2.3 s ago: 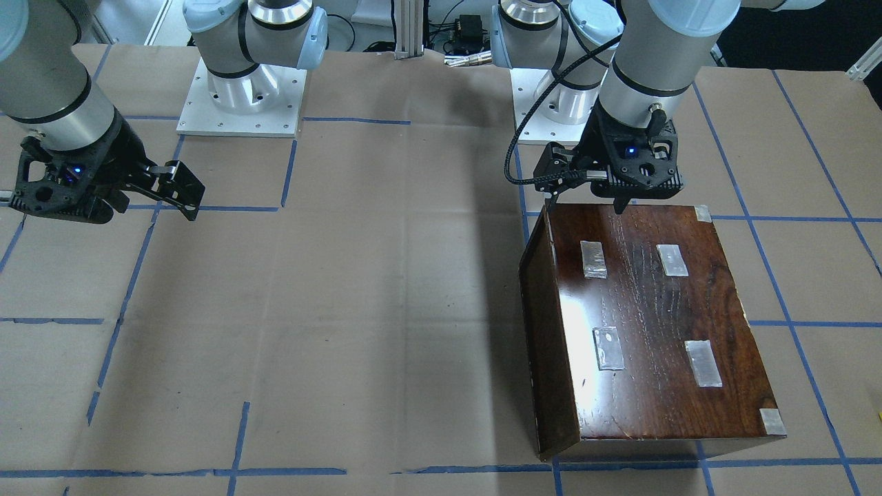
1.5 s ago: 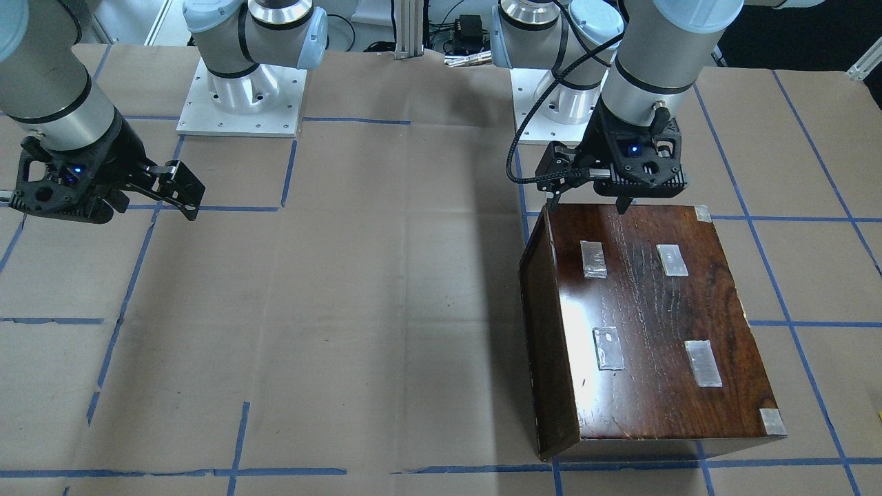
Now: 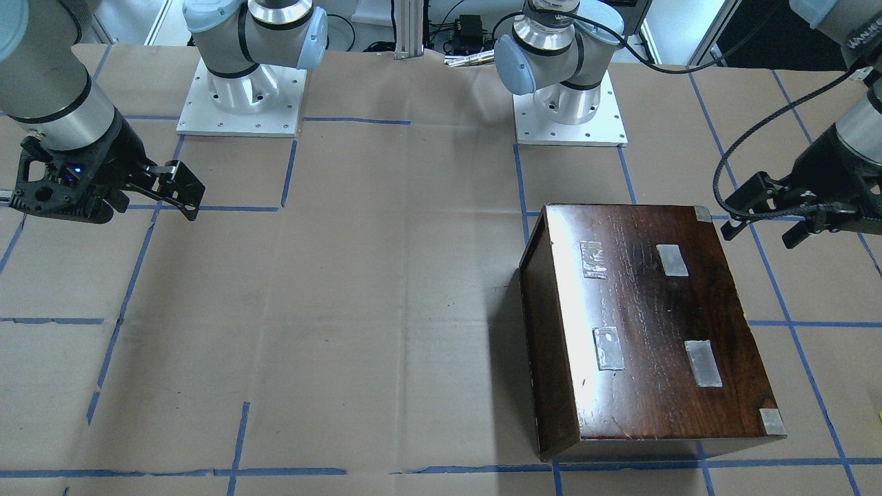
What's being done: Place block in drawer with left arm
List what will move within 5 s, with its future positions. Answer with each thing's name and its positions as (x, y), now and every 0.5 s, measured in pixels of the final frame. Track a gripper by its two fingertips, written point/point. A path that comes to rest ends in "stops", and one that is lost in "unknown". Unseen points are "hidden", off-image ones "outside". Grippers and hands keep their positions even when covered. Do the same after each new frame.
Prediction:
wooden drawer: hidden hidden hidden hidden hidden hidden hidden (702, 332) (725, 332) (748, 332) (761, 333)
robot's left gripper: (784, 246)/(729, 239) (816, 273)/(769, 269) (802, 287)/(761, 287) (782, 301)/(744, 301) (768, 312)/(730, 311) (763, 320)/(726, 319) (767, 326)/(730, 325) (779, 325)/(741, 323) (801, 321)/(763, 318) (823, 315)/(786, 310) (857, 316)/(817, 312)

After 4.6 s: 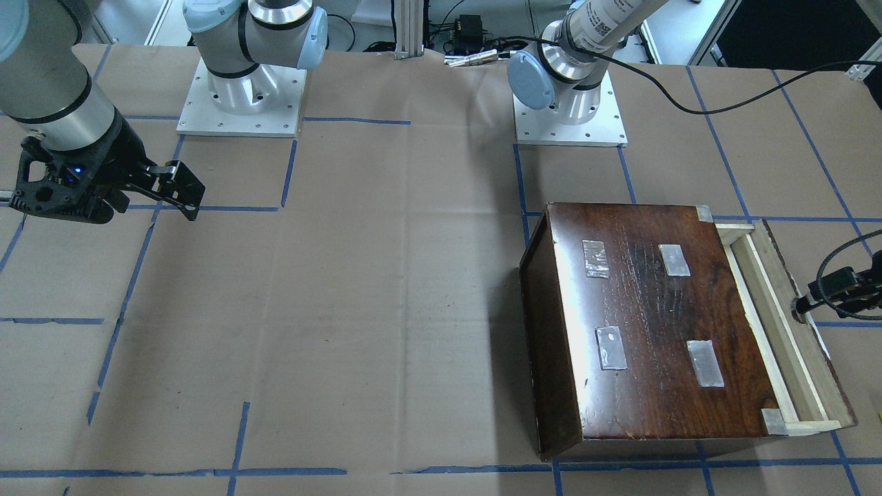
robot's left gripper: (831, 314)/(794, 309) (866, 316)/(825, 312) outside/(865, 307) outside outside outside outside outside outside outside outside

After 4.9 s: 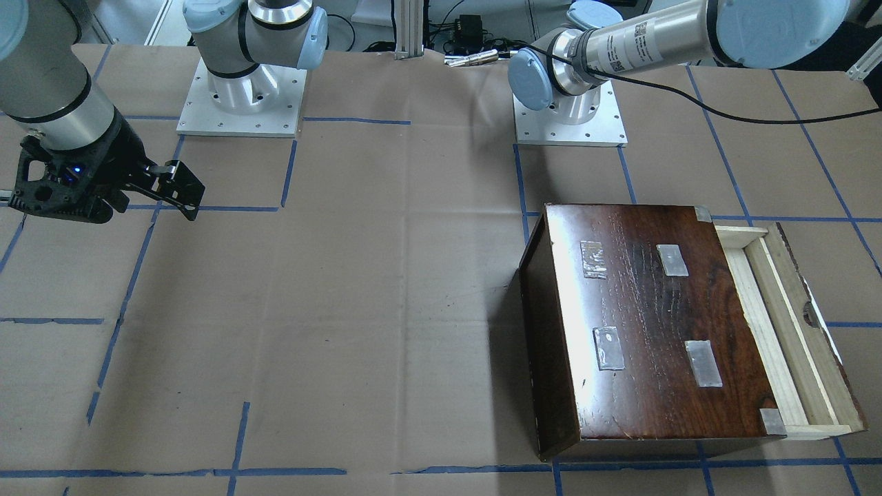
yellow block: hidden hidden hidden (789, 275) (779, 283) (770, 292) (761, 293) (752, 293) stops
robot's left gripper: outside outside/(874, 301) (825, 282)/(796, 284) (794, 274)/(764, 278) (782, 283)/(753, 287) (768, 293)/(741, 297) (765, 296)/(737, 300) (788, 291)/(741, 298) (813, 273)/(763, 281) (791, 242)/(736, 252) (703, 216)/(641, 220)

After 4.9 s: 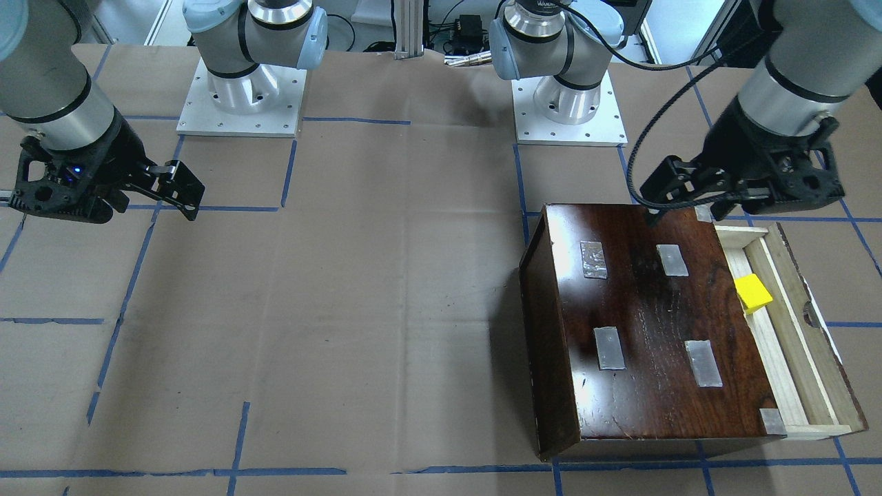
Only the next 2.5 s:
robot's left gripper: (715, 219)/(655, 224) (642, 203)/(578, 201) (622, 188)/(561, 185) stops

